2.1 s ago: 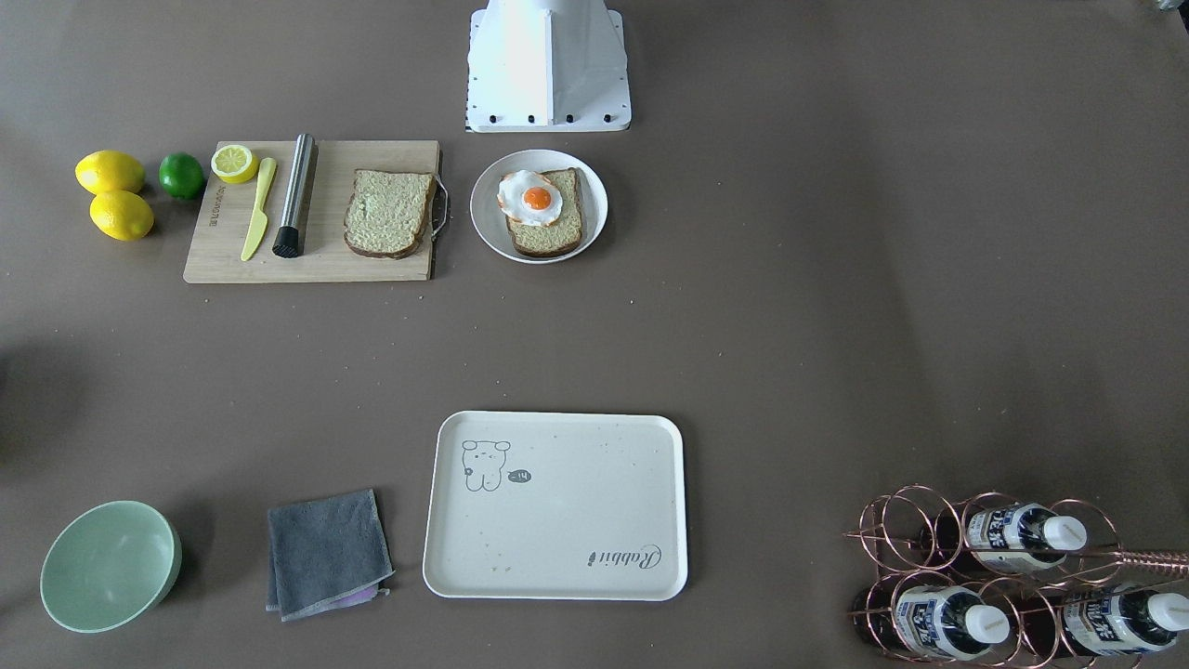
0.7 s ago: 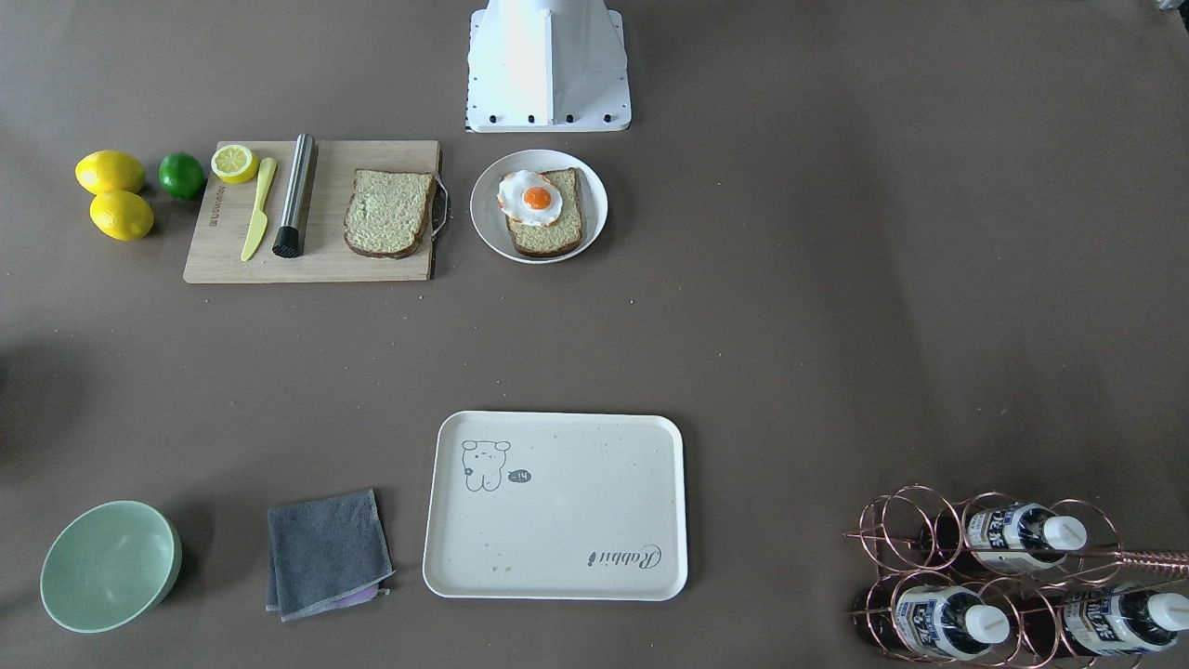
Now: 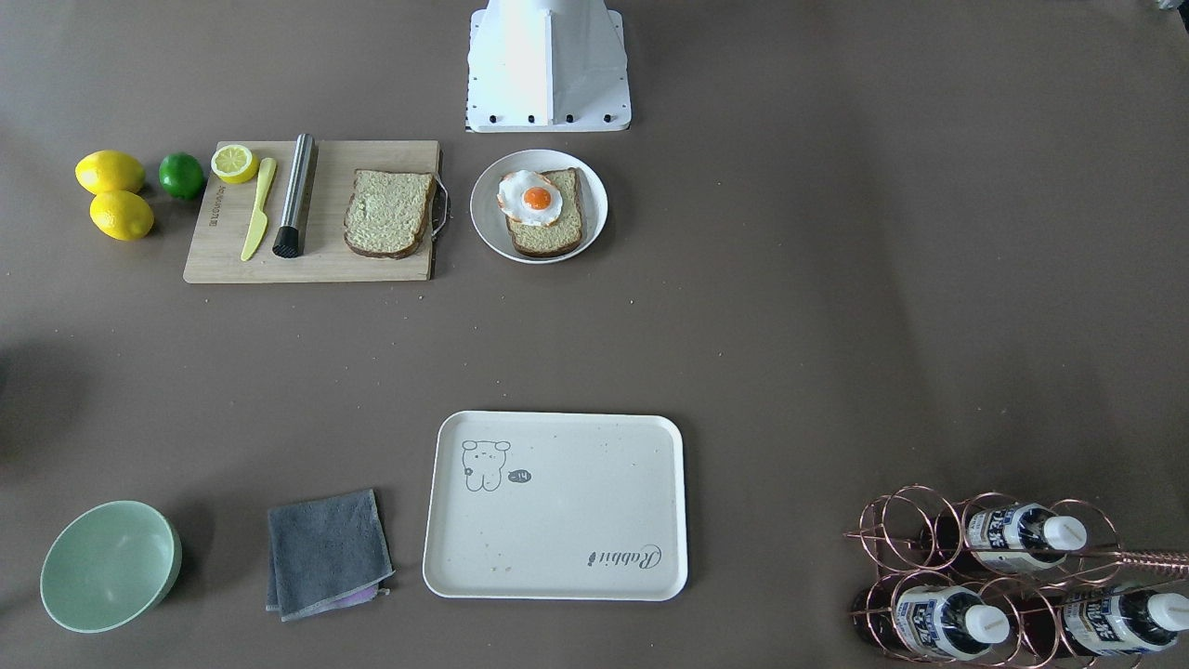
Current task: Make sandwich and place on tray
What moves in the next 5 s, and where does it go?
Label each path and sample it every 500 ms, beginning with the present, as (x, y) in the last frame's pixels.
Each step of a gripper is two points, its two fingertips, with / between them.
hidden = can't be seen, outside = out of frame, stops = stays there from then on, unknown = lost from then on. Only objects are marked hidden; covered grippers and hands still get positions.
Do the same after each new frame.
robot's left gripper: outside outside outside outside outside outside outside/(1148, 284) (1027, 321)/(967, 297) (850, 316)/(794, 302) (772, 310)/(715, 297) (762, 308)/(705, 294)
robot's right gripper: outside outside outside outside outside outside outside (138, 277)/(64, 296) (292, 245)/(227, 256) (348, 211)/(293, 217) (360, 190)/(327, 193)

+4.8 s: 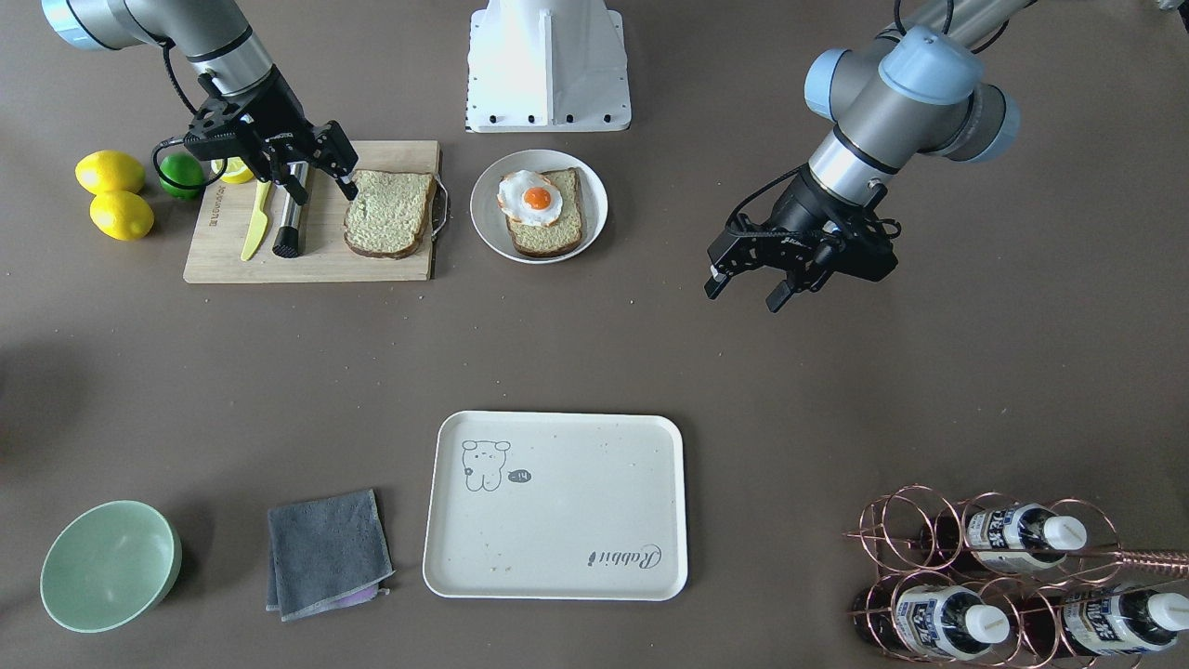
plain bread slice: (390, 212) (390, 212) (390, 212) (391, 211) (391, 211) (395, 208) (405, 198) (450, 188) (537, 177) (551, 189) (551, 194)
robot's right gripper: (353, 197)/(306, 202) (366, 184)/(337, 186) (372, 178)/(344, 182) (376, 179)/(347, 182) (373, 179)/(358, 181) (367, 177)/(364, 178) (367, 159)/(365, 160) (417, 145)/(415, 146) (503, 139)/(501, 140) (520, 154)/(518, 155) (513, 160)/(510, 161)

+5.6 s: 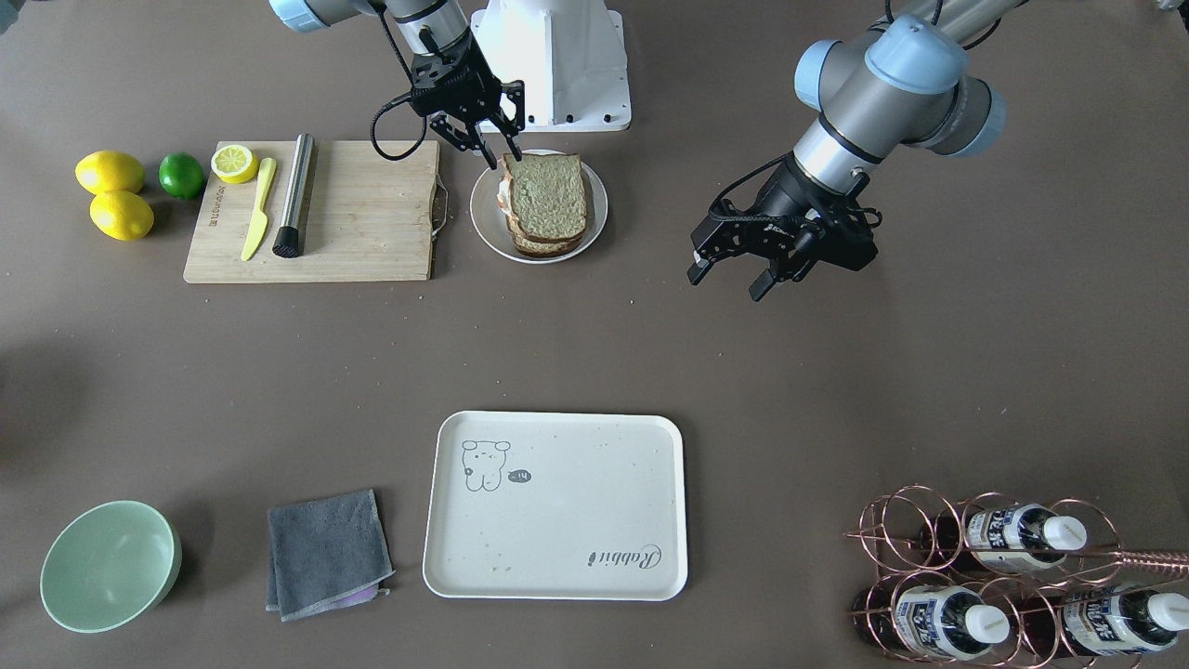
plain bread slice: (548, 197) (548, 197) (548, 197) (548, 197) (548, 197) (548, 197) (545, 196) (543, 194) (542, 205) (546, 248) (550, 297)
round white plate: (539, 206) (539, 206) (539, 206) (539, 206) (539, 206) (539, 206) (537, 205) (535, 204) (534, 215) (537, 258) (540, 308)
bread slice with egg topping: (544, 212) (544, 212) (544, 212) (544, 212) (544, 212) (544, 212) (542, 211) (540, 209) (539, 221) (542, 266) (545, 317)
fried egg: (529, 197) (529, 197) (529, 197) (529, 197) (529, 197) (529, 197) (527, 196) (525, 194) (524, 206) (526, 250) (528, 301)
robot's left gripper: (748, 298)/(691, 282) (735, 290)/(679, 274) (705, 272)/(652, 259) (665, 246)/(618, 235) (640, 228)/(600, 218) (620, 211)/(590, 202) (601, 206)/(590, 203) (599, 209)/(591, 207) (595, 213)/(593, 212) (602, 239)/(600, 239) (617, 319)/(615, 318)
robot's right gripper: (516, 161)/(497, 167) (476, 203)/(416, 217) (326, 266)/(249, 278) (87, 285)/outside outside outside outside outside outside outside outside

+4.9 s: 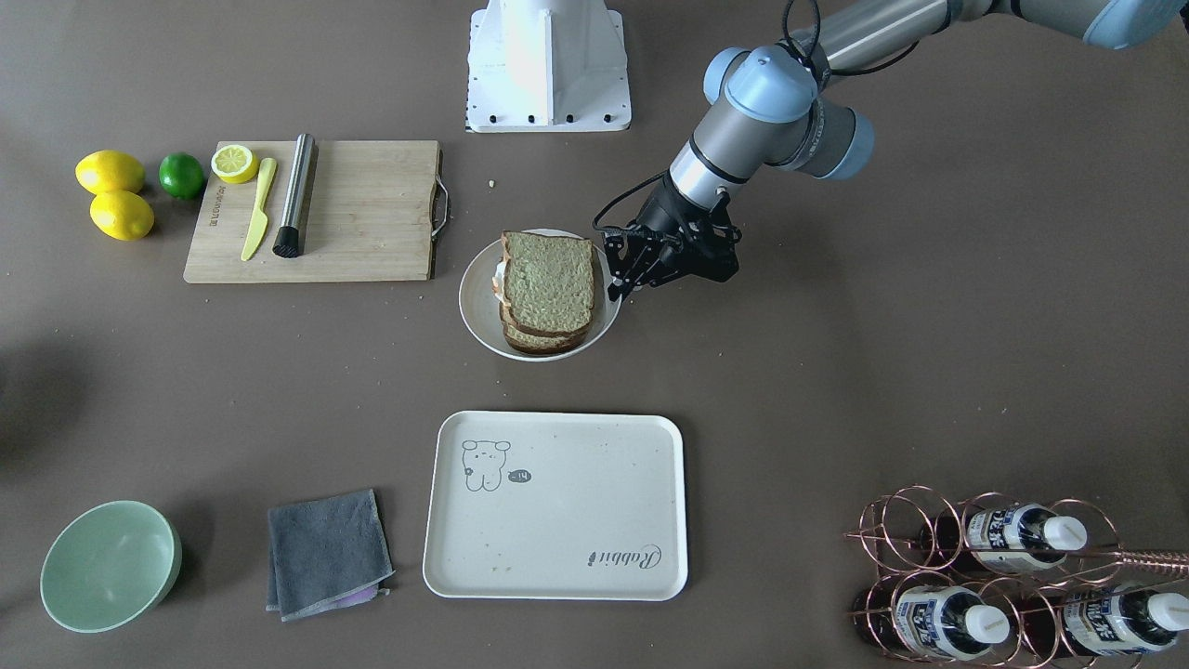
plain bread slice: (550, 282) (551, 358) (552, 434) (554, 507) stops
round white plate: (539, 294) (543, 367) (548, 441) (552, 513) stops
bread slice with egg topping: (544, 303) (547, 375) (551, 447) (554, 517) stops
fried egg: (528, 286) (529, 360) (531, 434) (533, 505) stops
robot's left gripper: (613, 298)/(611, 297) (630, 414)/(627, 414) (638, 489)/(635, 489) (638, 493)/(613, 492) (666, 481)/(597, 477) (779, 426)/(706, 416) (986, 355)/(908, 342) (1172, 302)/(1093, 290) outside/(1186, 242) outside outside

